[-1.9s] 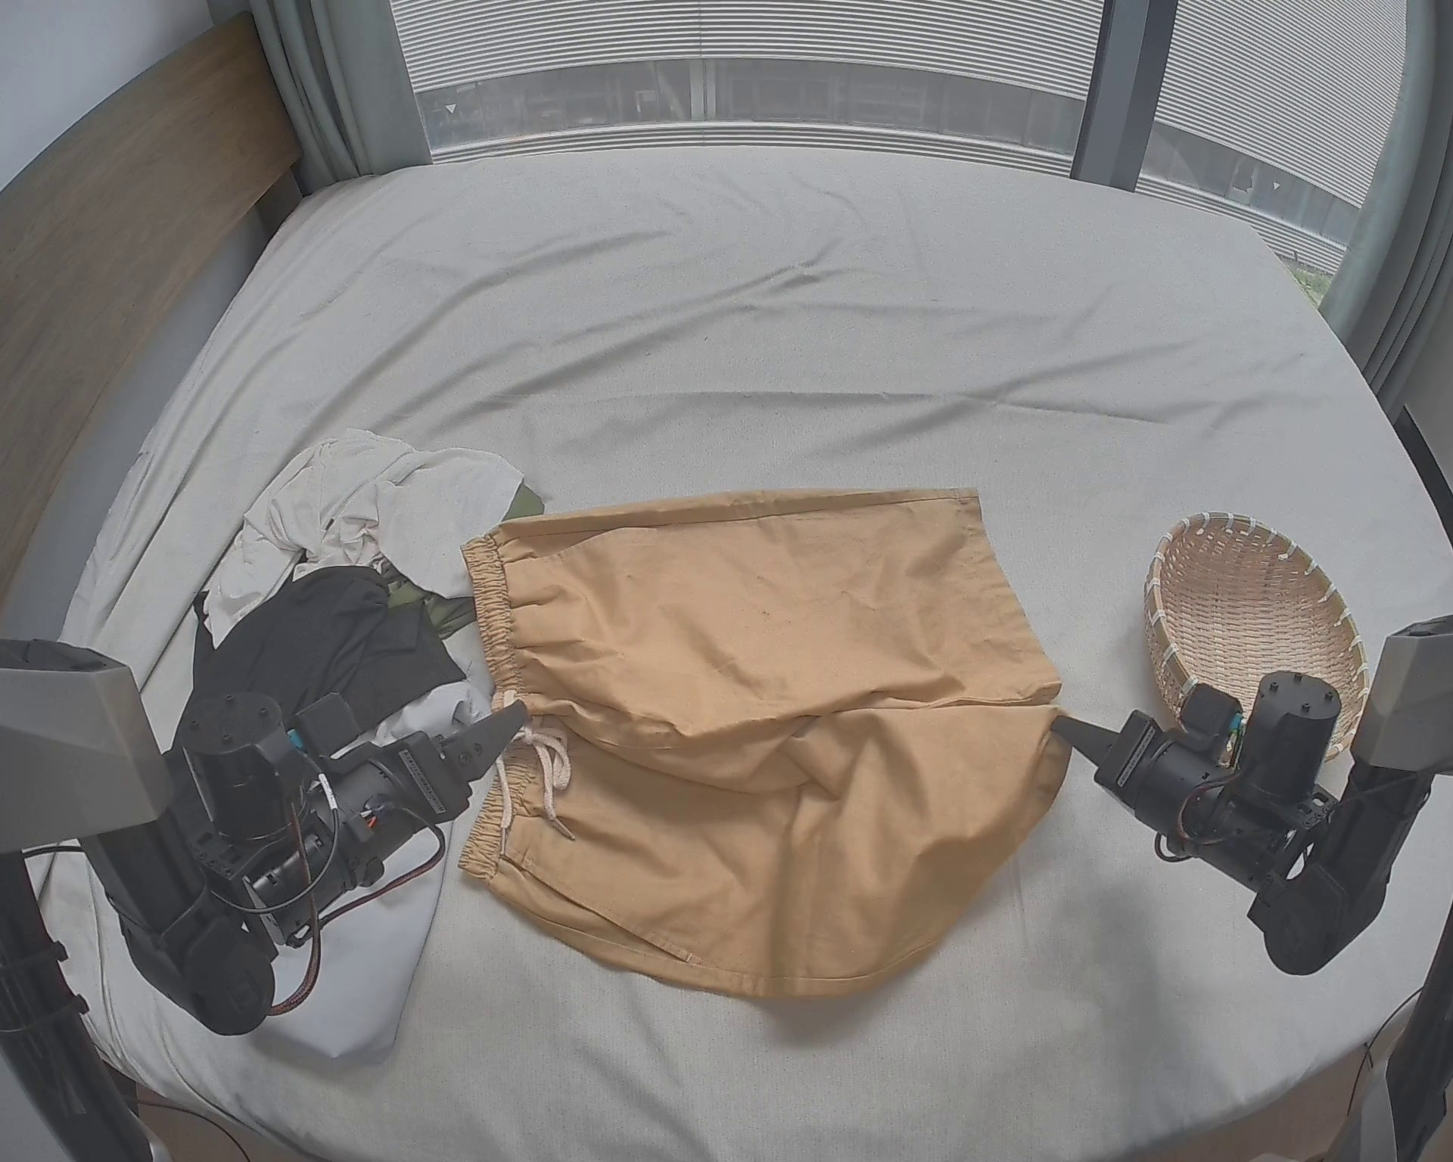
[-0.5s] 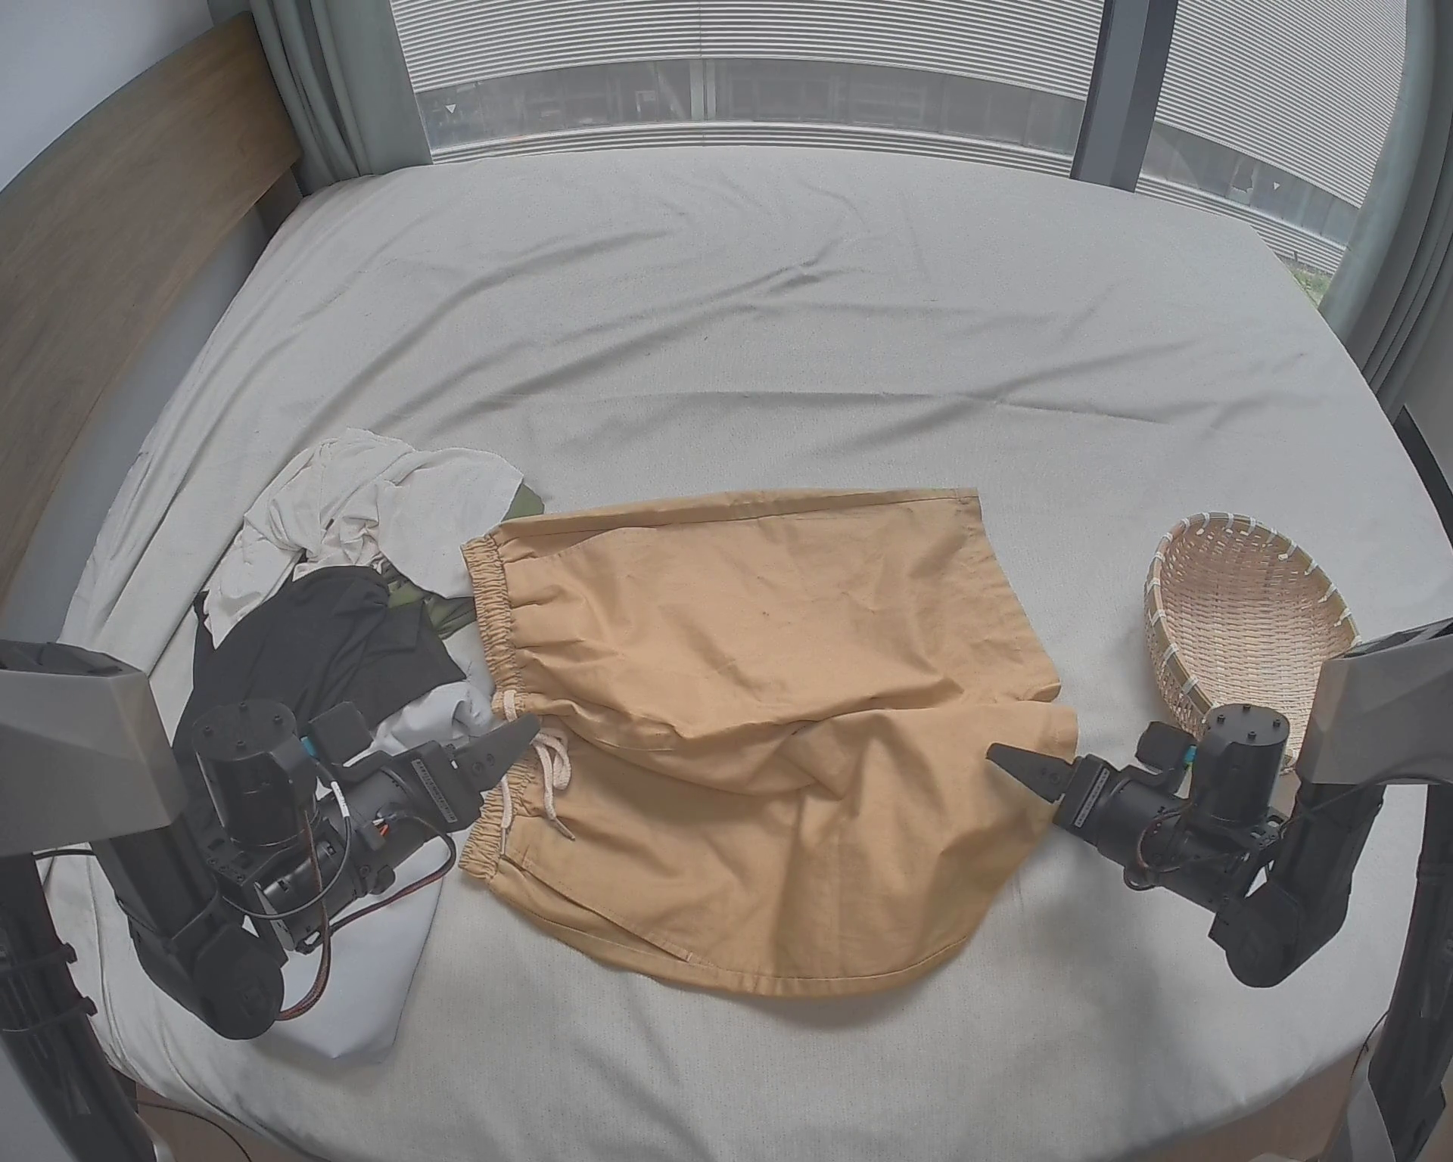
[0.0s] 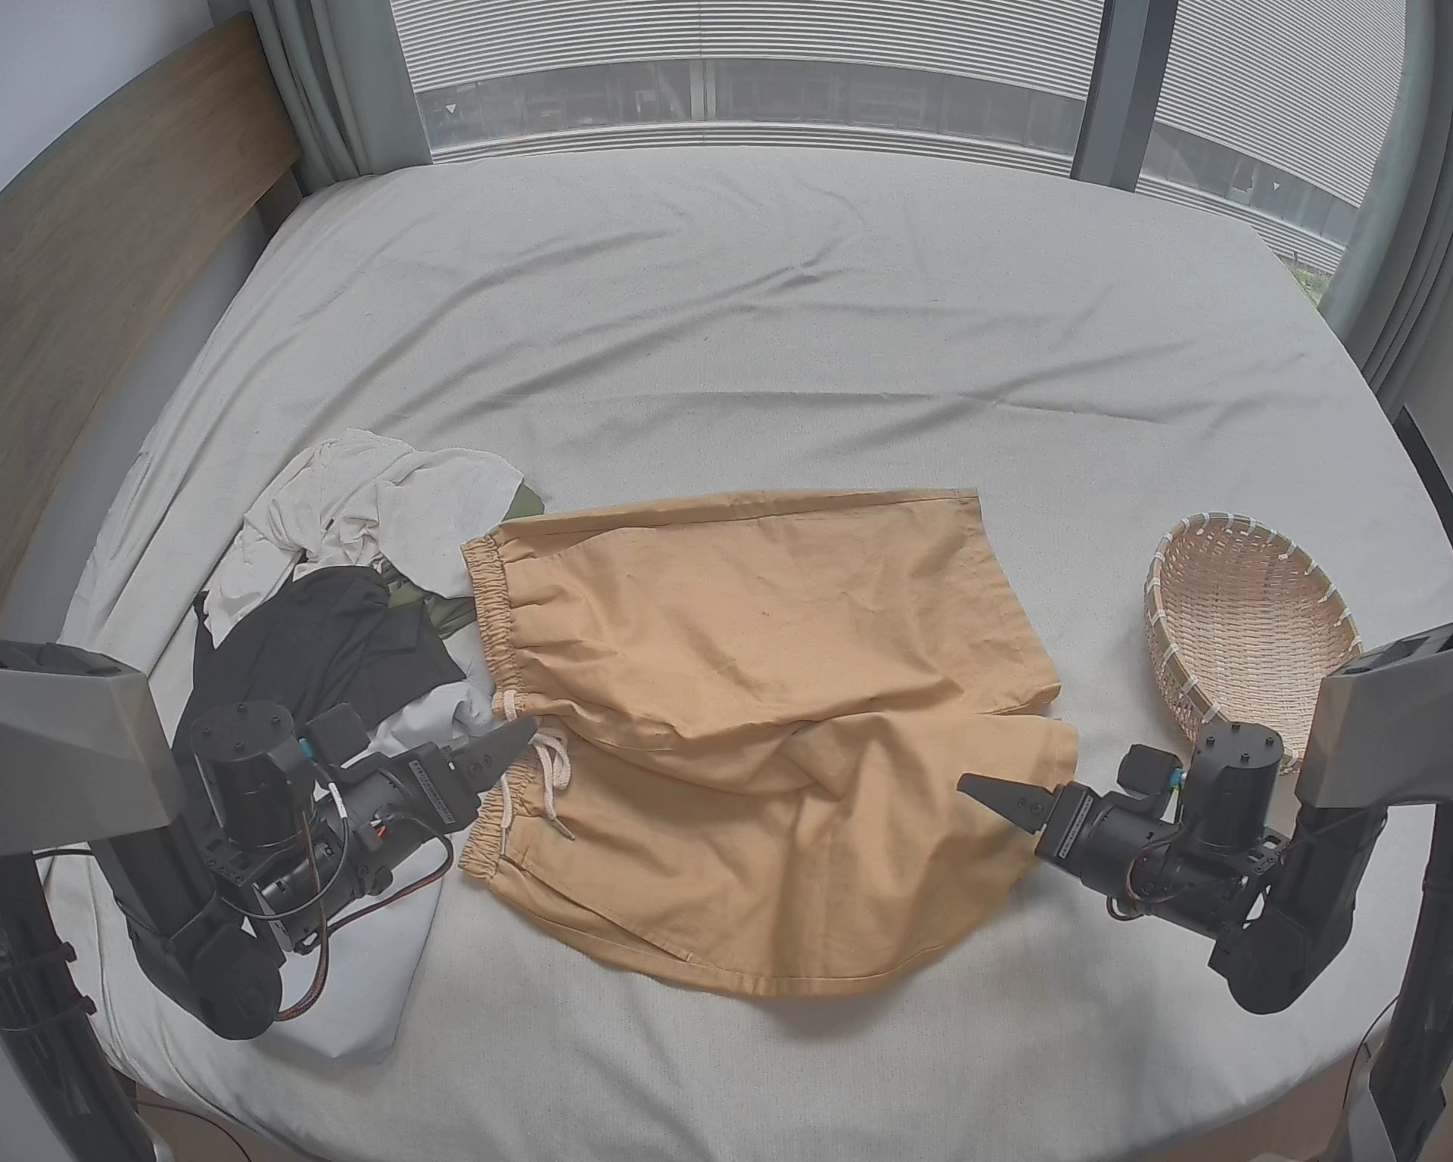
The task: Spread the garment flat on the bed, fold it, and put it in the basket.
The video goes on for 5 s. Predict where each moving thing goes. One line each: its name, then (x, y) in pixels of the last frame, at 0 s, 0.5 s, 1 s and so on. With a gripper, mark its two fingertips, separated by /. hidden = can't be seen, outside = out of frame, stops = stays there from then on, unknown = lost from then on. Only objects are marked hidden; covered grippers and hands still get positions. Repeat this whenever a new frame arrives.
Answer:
robot's left gripper: (451, 750)/(529, 722) (453, 749)/(531, 721) (453, 750)/(532, 722) (453, 754)/(531, 726) (449, 756)/(528, 728) (450, 760)/(529, 732) (447, 767)/(525, 739) (431, 848)/(509, 822) (454, 874)/(528, 844) (477, 855)/(520, 837) (490, 855)/(496, 853)
robot's right gripper: (969, 781)/(1024, 817) (1027, 764)/(1054, 820) (1047, 779)/(1084, 821) (1019, 822)/(1070, 851) (975, 856)/(1030, 880) (995, 910)/(1043, 929) (1017, 899)/(1075, 909) (1020, 904)/(1080, 914) (1027, 889)/(1085, 899) stops

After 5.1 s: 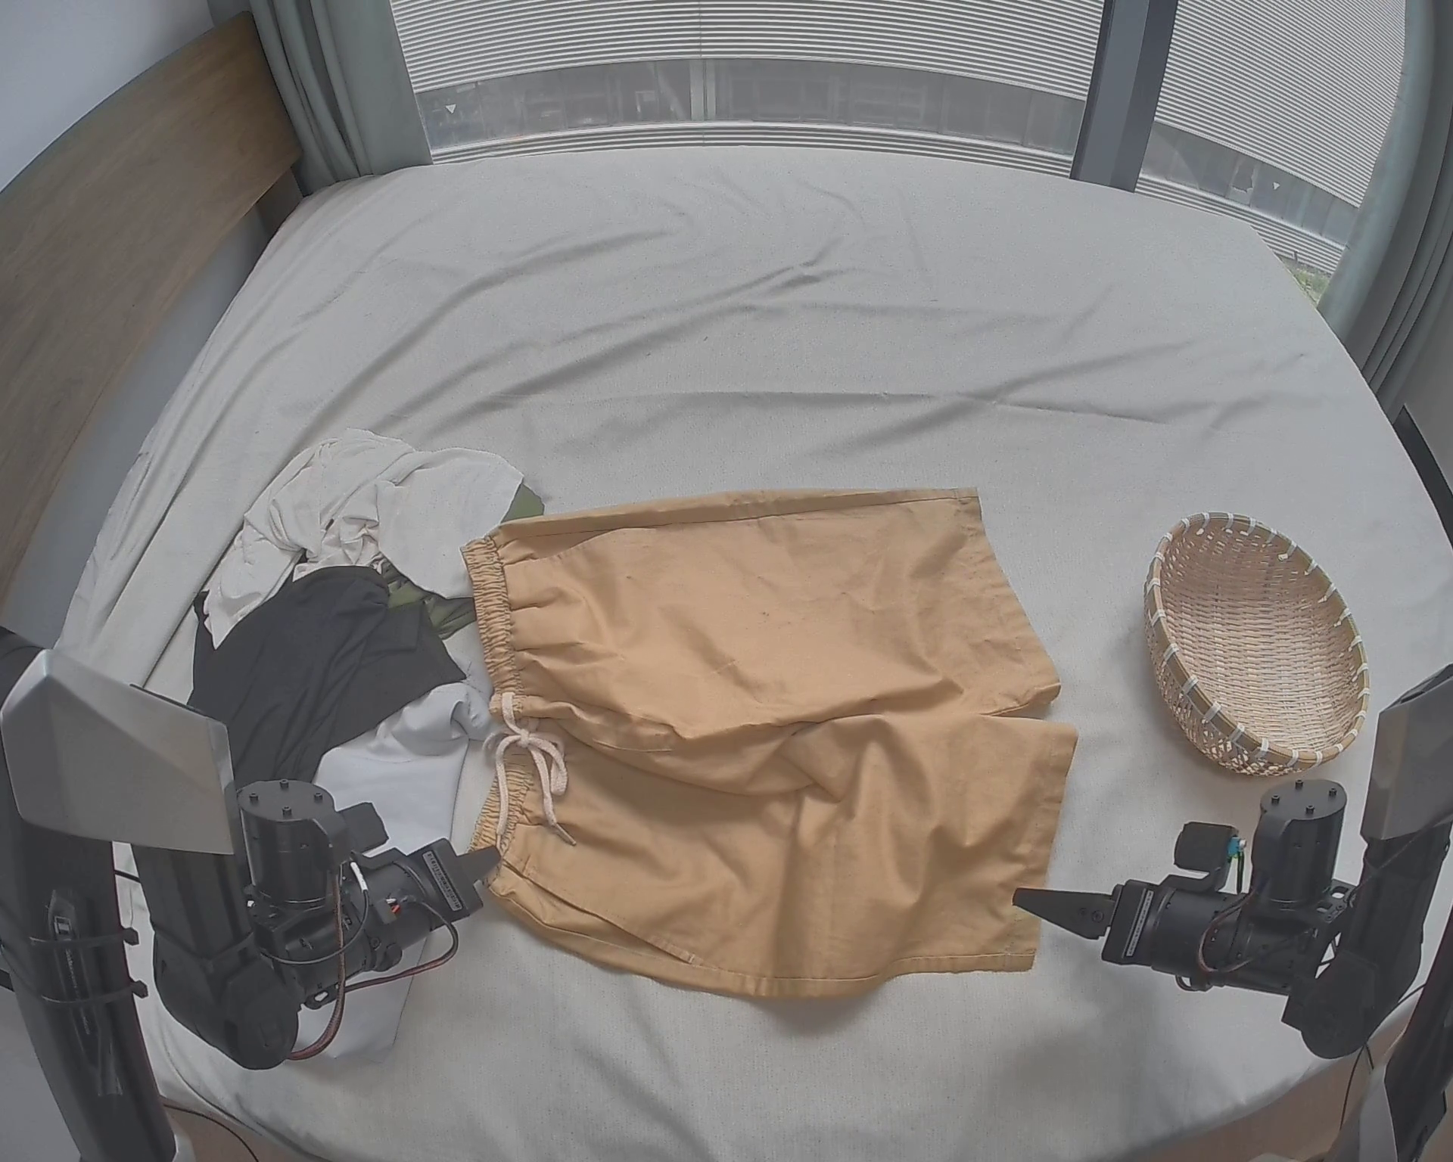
tan drawstring shorts: (772, 733) (772, 733) (772, 733) (772, 733) (772, 733) (772, 733) (773, 735) (778, 750) (781, 770) (780, 775) (775, 757)
robot's left gripper: (489, 858)/(495, 855) (446, 866)/(518, 831) (482, 858)/(487, 855) (479, 858)/(484, 855) (482, 852)/(487, 850) (481, 850)/(486, 848) (481, 855)/(487, 853) (492, 926)/(497, 925) (471, 950)/(477, 949) (470, 968)/(476, 967) (463, 885)/(468, 884)
robot's right gripper: (1019, 893)/(1080, 902) (1011, 902)/(1073, 910) (1010, 903)/(1073, 911) (992, 938)/(1057, 943) (978, 952)/(1046, 956) (993, 945)/(1012, 947) (1023, 942)/(1026, 943) (1052, 965)/(1056, 965) (1073, 996)/(1077, 995) (1061, 1019)/(1066, 1019) (1094, 877)/(1097, 878)

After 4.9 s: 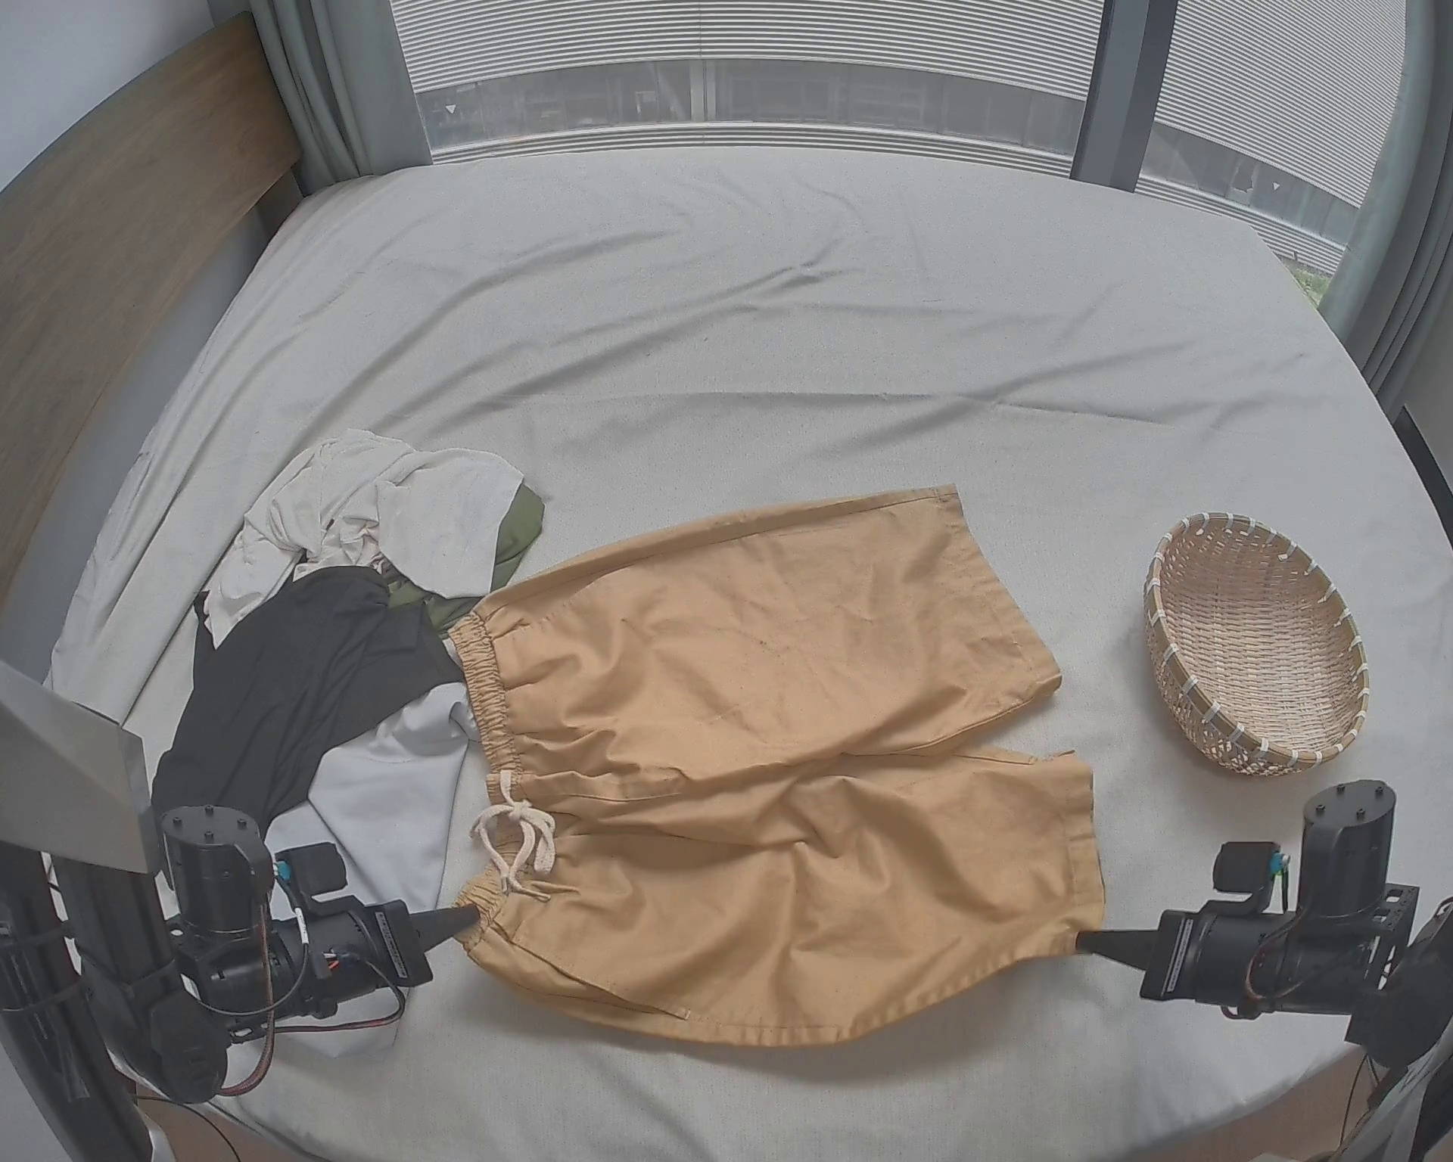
tan drawstring shorts: (779, 769) (769, 708) (776, 661) (782, 646) (779, 639) (776, 631) (770, 635) (764, 640) stops
robot's left gripper: (467, 907)/(472, 906) (446, 793)/(450, 790) (434, 693)/(437, 689) (432, 665)/(435, 661) (415, 648)/(419, 643) (425, 642)/(428, 636) (435, 647)/(438, 642) (437, 646)/(445, 634) (401, 663)/(446, 594) (430, 694)/(486, 630) (468, 741)/(540, 696)
robot's right gripper: (1086, 919)/(1090, 920) (1125, 681)/(1128, 683) (1109, 558)/(1112, 561) (1081, 494)/(1084, 498) (1049, 463)/(1052, 467) (1018, 442)/(1022, 445) (995, 435)/(999, 438) (982, 425)/(991, 434) (962, 409)/(1019, 465) (992, 576)/(1052, 632) (992, 675)/(1053, 726)

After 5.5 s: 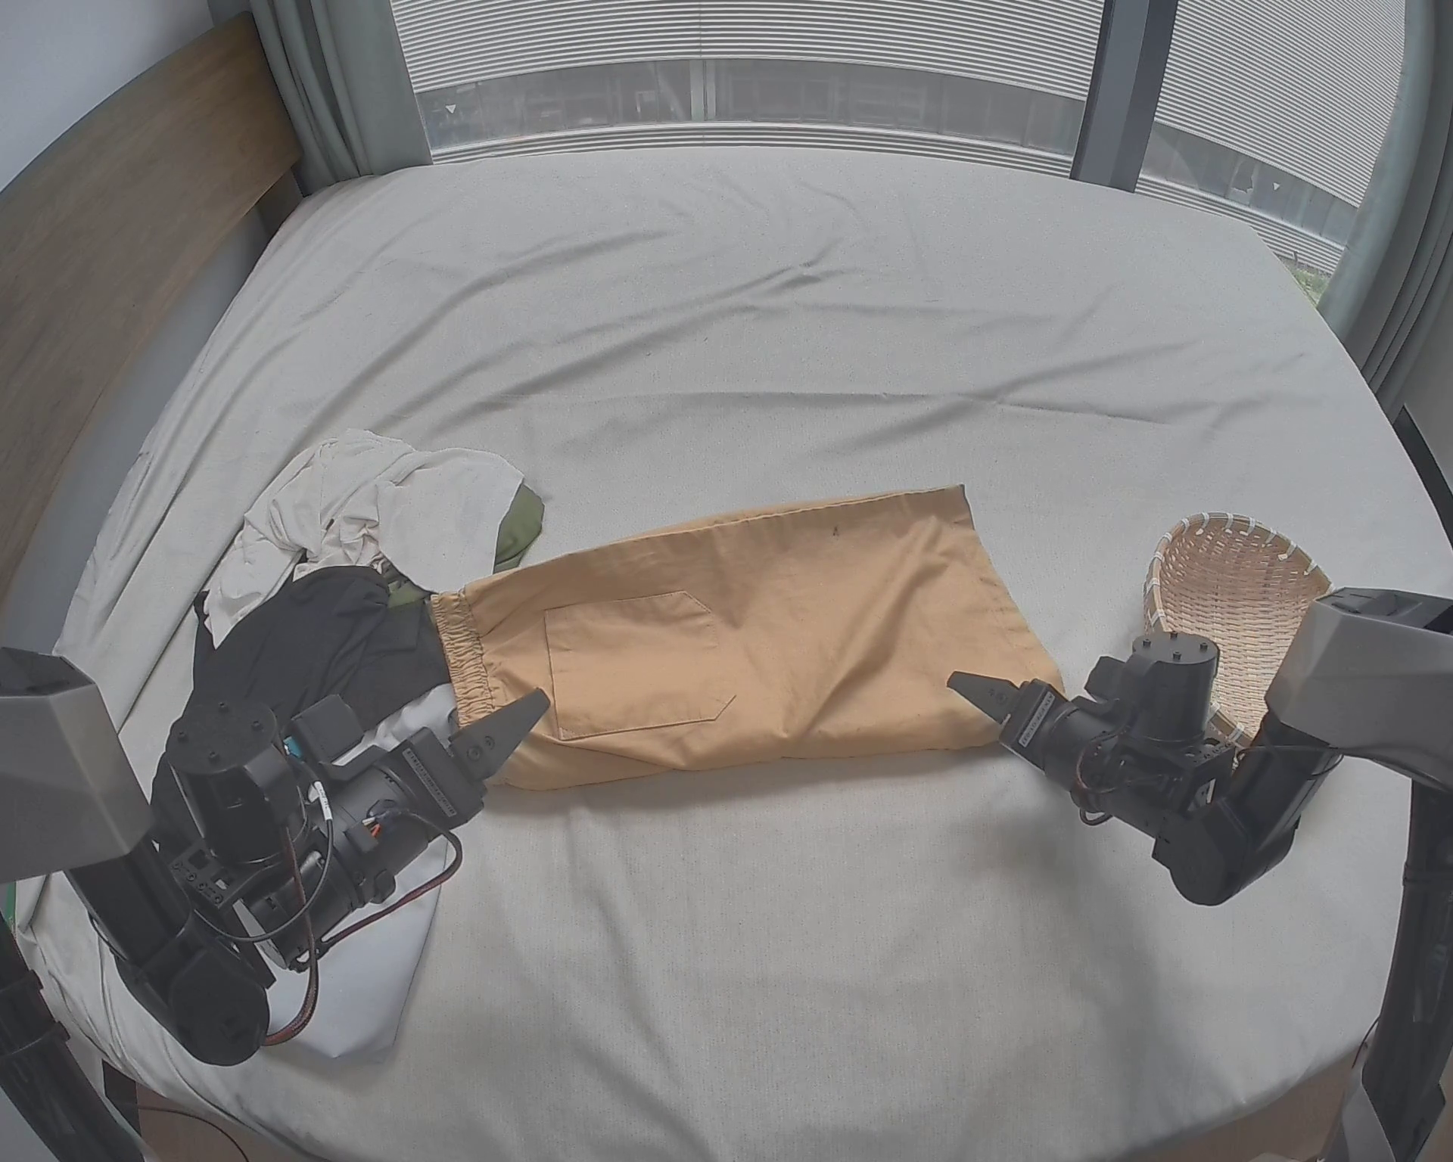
tan drawstring shorts: (761, 642) (761, 642) (788, 663) (815, 683) (853, 715) (851, 724) (854, 729) (854, 729) (855, 729) (827, 743) (760, 774)
robot's left gripper: (467, 743)/(541, 699) (468, 743)/(541, 699) (459, 749)/(533, 704) (460, 754)/(533, 708) (489, 787)/(565, 745) (505, 796)/(580, 756) (537, 778)/(609, 737) (567, 762)/(634, 720) (590, 753)/(626, 729) (580, 757)/(588, 752) (482, 802)/(490, 796)
robot's right gripper: (953, 669)/(1014, 717) (924, 627)/(982, 680) (968, 658)/(971, 662) (1041, 710)/(1044, 713) (1075, 741)/(1085, 748) (1067, 759)/(1126, 800) (1139, 744)/(1184, 783) (1147, 736)/(1188, 775) (1142, 745)/(1184, 784) (1135, 751)/(1179, 789) (1110, 740)/(1155, 779)

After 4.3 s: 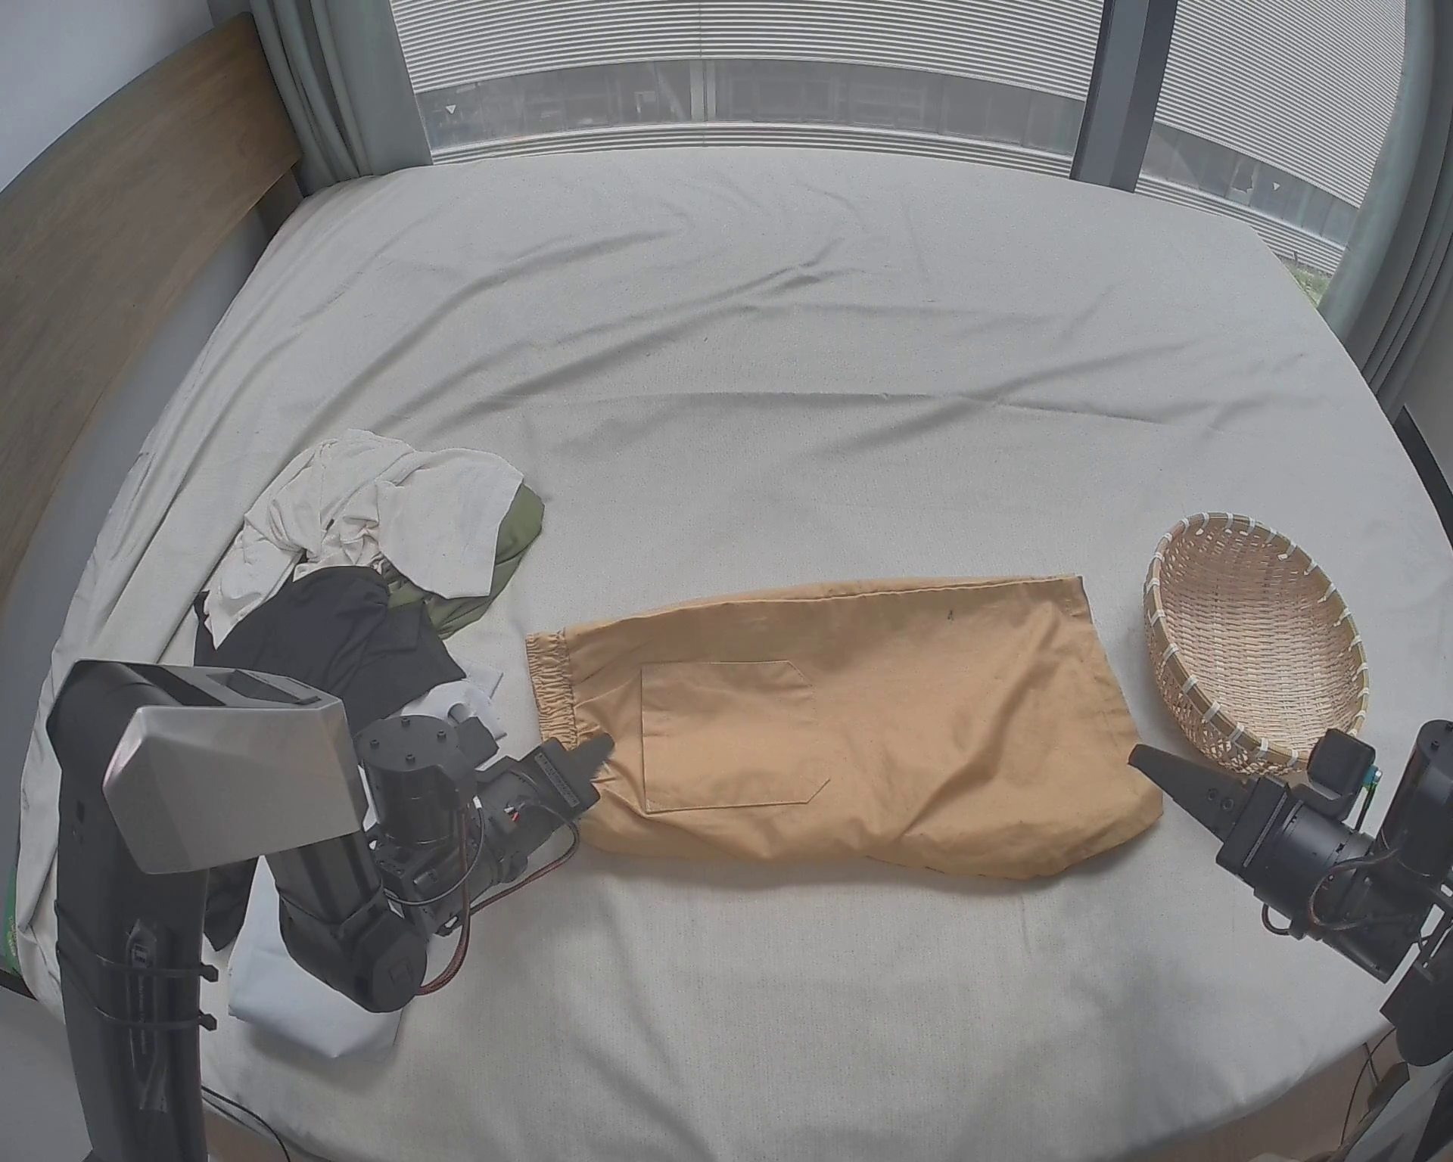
tan drawstring shorts: (854, 731) (787, 762) (747, 776) (795, 769) (849, 765) (873, 766) (888, 772) stops
robot's left gripper: (597, 745)/(605, 740) (520, 782)/(528, 776) (475, 786)/(483, 780) (600, 707)/(609, 702) (735, 693)/(746, 689) (836, 679)/(847, 675) (910, 714)/(921, 710) (873, 730)/(972, 703) (774, 732)/(873, 703) (568, 735)/(656, 704) (470, 725)/(549, 700)
robot's right gripper: (1141, 747)/(1183, 786) (1125, 734)/(1168, 772) (1093, 746)/(1138, 786) (1083, 746)/(1126, 788) (1086, 745)/(1126, 789) (1088, 737)/(1123, 789) (1090, 732)/(1124, 785) (1092, 734)/(1127, 786) (1086, 735)/(1121, 787) (1055, 727)/(1095, 778) (1034, 752)/(1080, 800)

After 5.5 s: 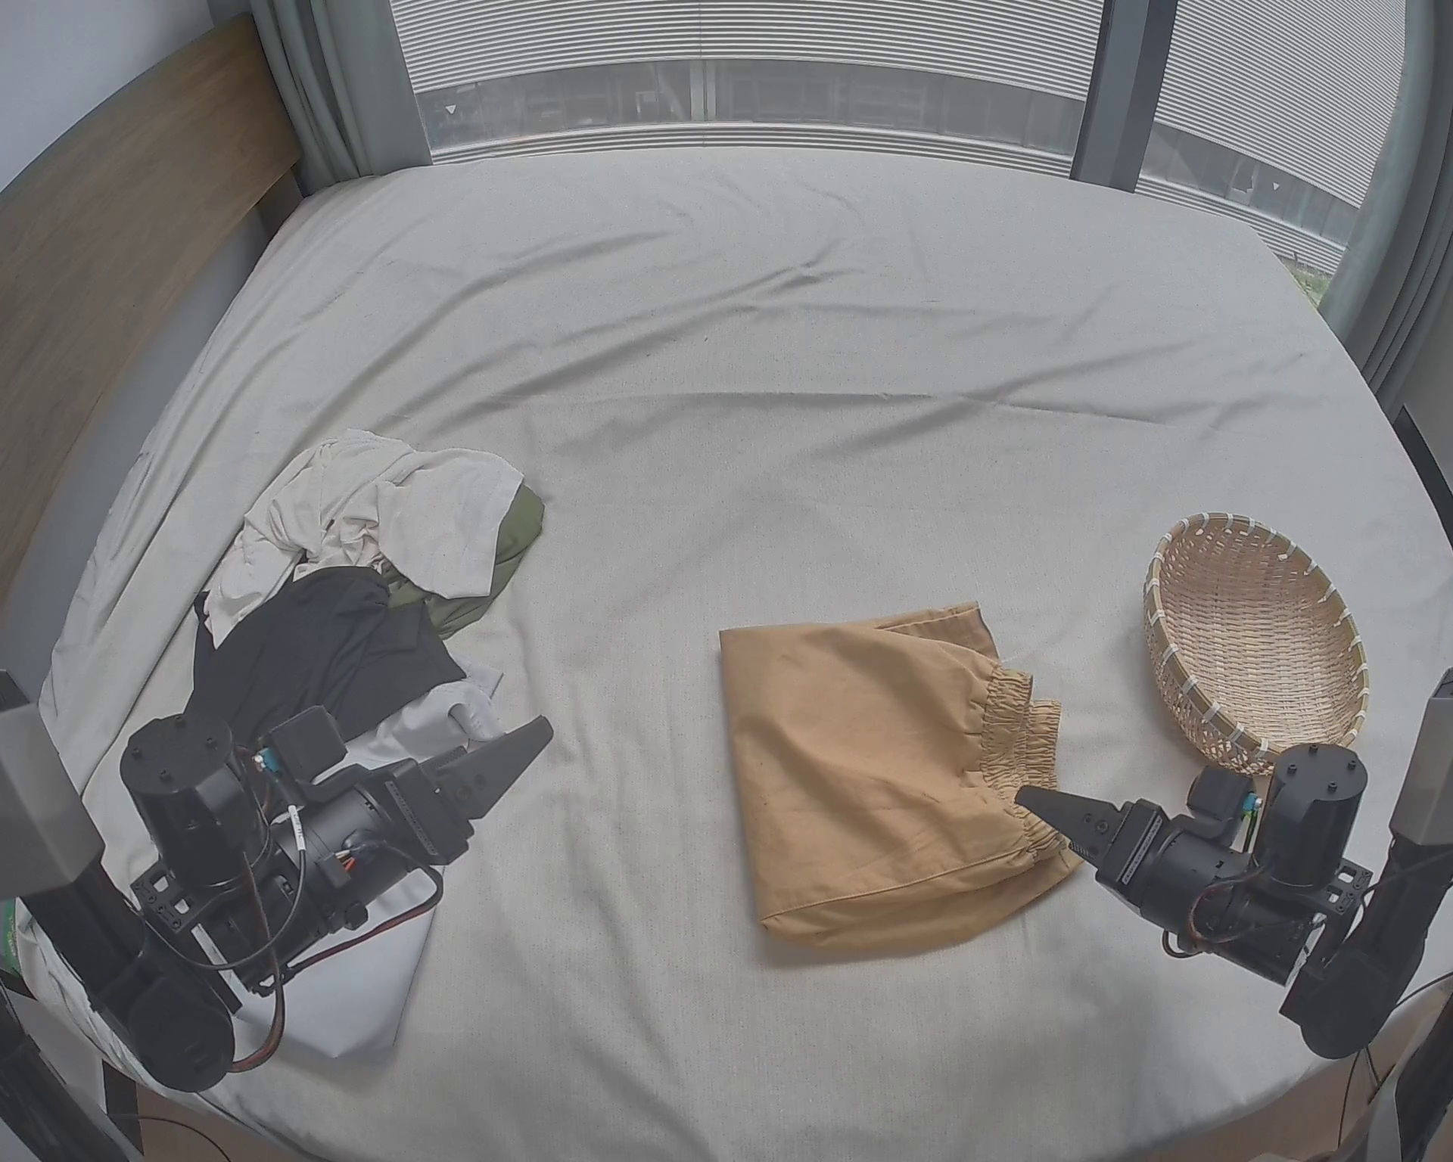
tan drawstring shorts: (892, 781) (892, 781) (892, 781) (890, 777) (889, 767) (905, 717) (938, 611) (1041, 551) (1185, 502) (1253, 522) (1267, 547)
robot's left gripper: (463, 754)/(544, 731) (452, 768)/(532, 746) (441, 776)/(520, 752) (429, 776)/(507, 751) (425, 772)/(503, 746) (420, 746)/(504, 729) (420, 741)/(505, 724) (422, 746)/(507, 729) (423, 751)/(507, 734) stops
robot's right gripper: (1025, 791)/(1077, 837) (1001, 842)/(1061, 885) (967, 810)/(1028, 855) (969, 824)/(980, 832) (962, 760)/(970, 765) (970, 637)/(977, 640) (1005, 541)/(1011, 545) (1128, 464)/(1133, 470) (1251, 447)/(1257, 453) (1313, 488)/(1319, 494) (1330, 529)/(1337, 535)

